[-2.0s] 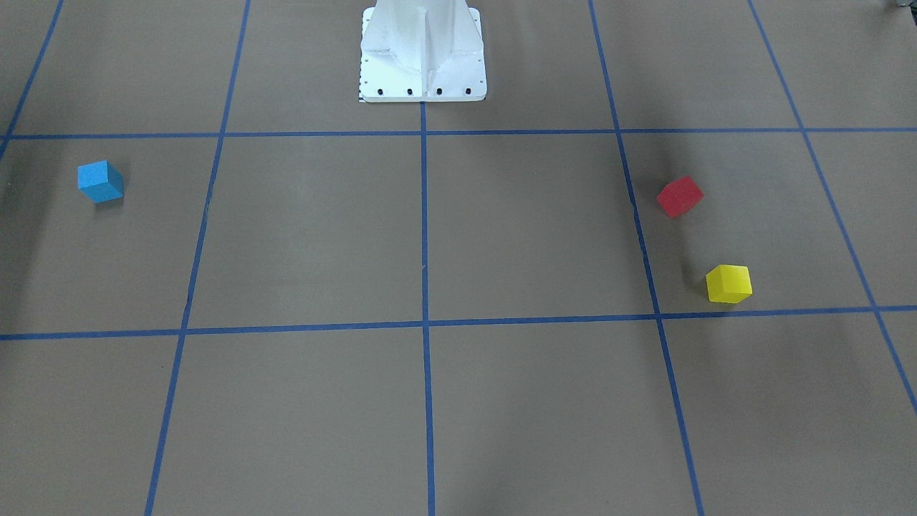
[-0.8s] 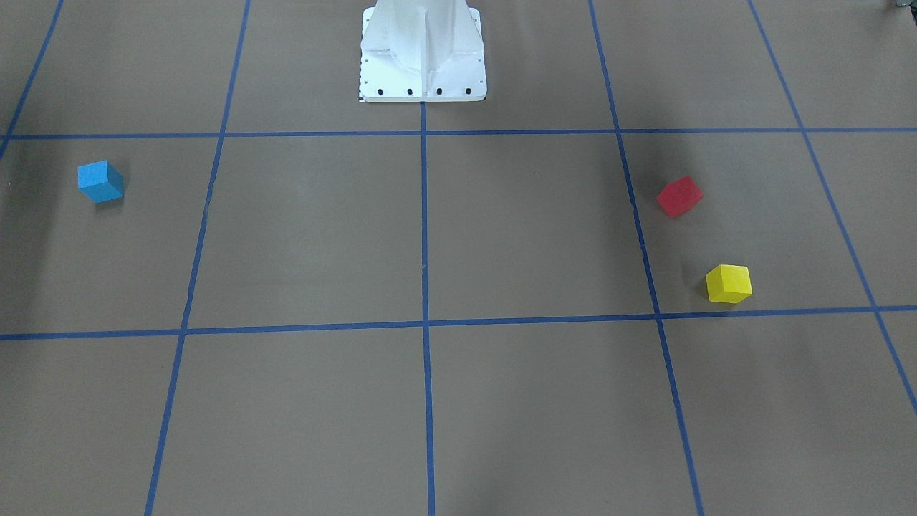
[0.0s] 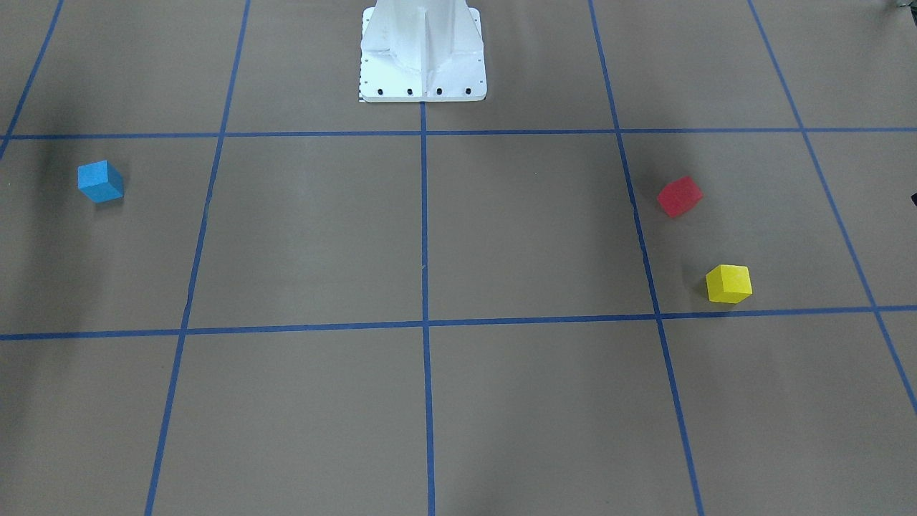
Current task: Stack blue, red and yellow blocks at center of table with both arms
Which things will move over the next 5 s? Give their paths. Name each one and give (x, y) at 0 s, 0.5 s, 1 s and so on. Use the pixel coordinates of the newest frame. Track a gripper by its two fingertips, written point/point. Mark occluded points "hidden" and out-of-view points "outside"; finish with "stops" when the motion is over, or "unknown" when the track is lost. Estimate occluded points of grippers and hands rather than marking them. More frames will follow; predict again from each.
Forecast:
blue block: (100, 181) (100, 181) (100, 181) (100, 181) (100, 182) (100, 184) (110, 193) (173, 247) (219, 285) hidden hidden
robot's left gripper: outside/(915, 205) outside/(912, 206) outside/(912, 206) outside/(912, 207) outside/(912, 207) outside/(911, 207) outside/(912, 207) outside/(912, 208) outside/(904, 212) stops
robot's right gripper: outside (49, 183)/outside (81, 177)/(29, 191) (108, 168)/(58, 182) (113, 169)/(64, 183) (116, 173)/(70, 186) (114, 181)/(86, 189) (159, 223)/(127, 230) (271, 284)/(237, 292) (387, 287)/(355, 292) (419, 280)/(389, 284)

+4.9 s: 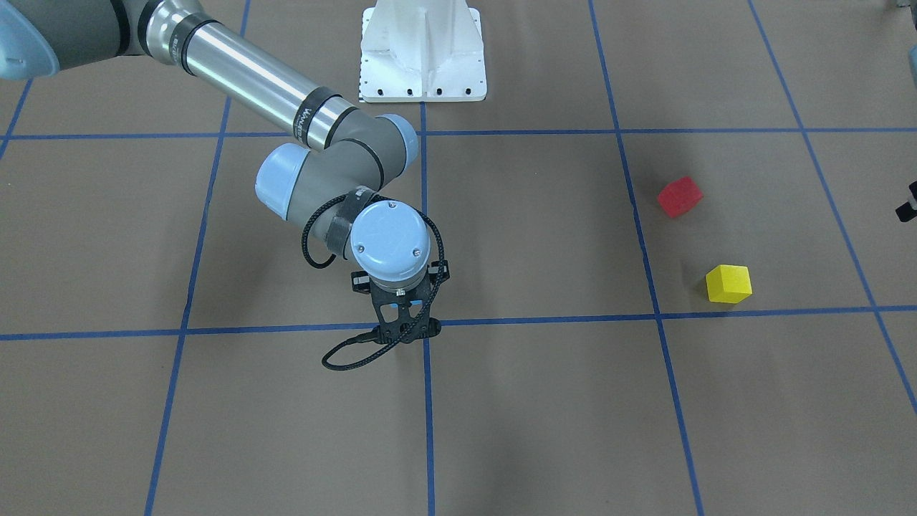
robot's left gripper: outside/(901, 218) outside/(901, 219) outside/(901, 219) outside/(901, 219) outside/(902, 221) (907, 222)/(856, 224) (782, 190)/(735, 201) (716, 175)/(676, 191) (701, 176)/(662, 192) (699, 182)/(660, 198) (696, 190)/(657, 205)
robot's right gripper: (416, 281)/(387, 286) (429, 276)/(400, 279) (434, 274)/(405, 277) (443, 273)/(406, 276) (458, 271)/(406, 276) (415, 272)/(357, 273) (319, 284)/(258, 288) (262, 298)/(200, 305) stops

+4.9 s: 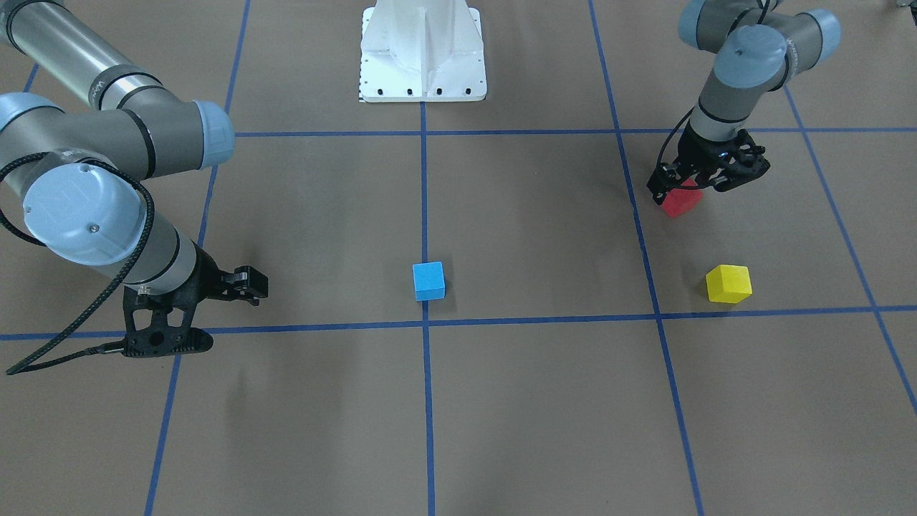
red block: (681, 198) (679, 196) (677, 194) (624, 211) (538, 239) (467, 261) (451, 264) (436, 266) stops
robot's left gripper: (696, 189)/(656, 204) (699, 190)/(659, 205) (692, 195)/(667, 204) (684, 189)/(658, 198) (576, 214)/(544, 222) (480, 268)/(447, 271) (453, 275)/(420, 277) (448, 273)/(415, 275) stops
robot's right gripper: (255, 297)/(193, 303) (260, 294)/(199, 300) (263, 292)/(202, 298) (266, 290)/(205, 297) (256, 294)/(194, 301) (151, 316)/(83, 323) (87, 321)/(17, 328) stops

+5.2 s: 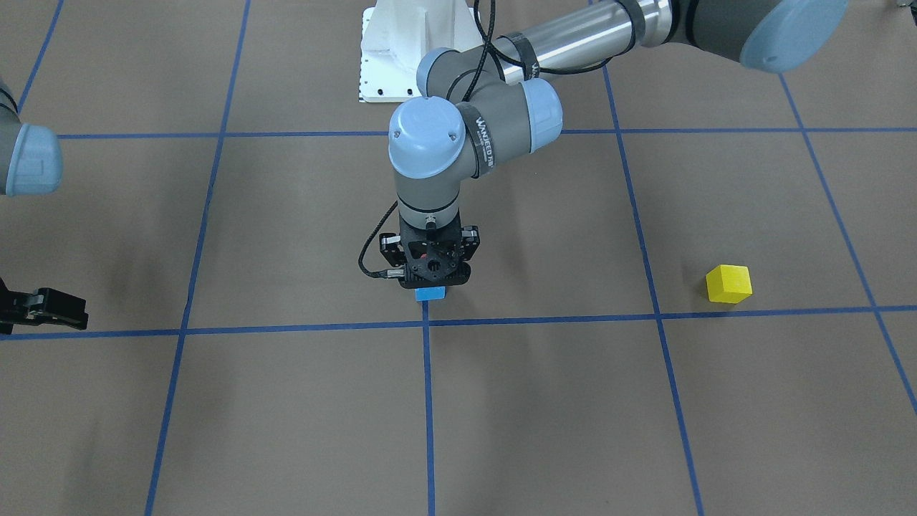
robot's left gripper: (446, 270)/(413, 273) (446, 264)/(403, 267) (451, 260)/(396, 262) (556, 263)/(494, 263) (753, 264)/(691, 260) (786, 280)/(730, 277) (783, 294)/(730, 293) (770, 291)/(718, 289) (757, 287)/(706, 284) (751, 287)/(703, 284) (727, 282)/(698, 279)

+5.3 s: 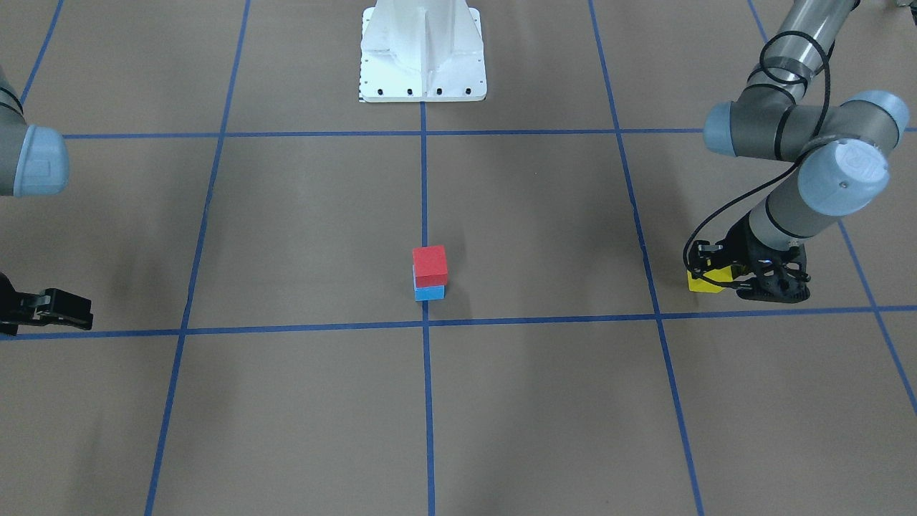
yellow block: (709, 274) (562, 260) (460, 238) (423, 233) (426, 240) (429, 246) stops
robot's left gripper: (699, 272)/(667, 271) (584, 258)/(550, 262) (451, 237)/(416, 241) (439, 239)/(405, 243) (442, 244)/(409, 247) (445, 250)/(412, 254) (445, 253)/(412, 257) (454, 251)/(403, 257) (461, 249)/(402, 255) (612, 217)/(550, 216) (825, 204)/(759, 203)
robot's right gripper: (87, 322)/(18, 328) (86, 322)/(17, 329) (81, 322)/(11, 329) (78, 323)/(10, 330) (78, 323)/(10, 329) (77, 323)/(10, 329) (77, 323)/(9, 330) (77, 323)/(9, 330) (75, 324)/(7, 331) (43, 330)/outside outside

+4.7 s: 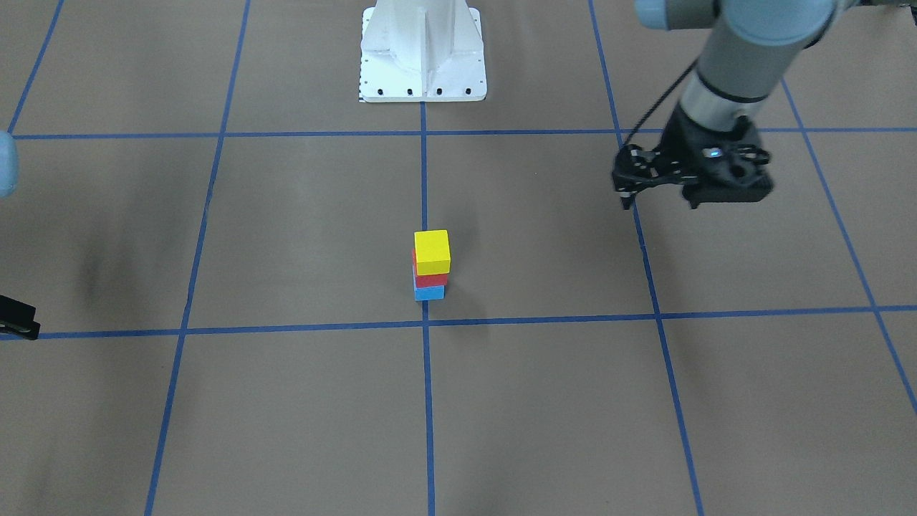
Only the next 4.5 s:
robot's left gripper: (686, 207)/(624, 207) (881, 210)/(814, 205) outside/(897, 221) outside outside outside outside stops
robot's right gripper: (33, 332)/outside outside outside outside outside outside outside outside outside outside

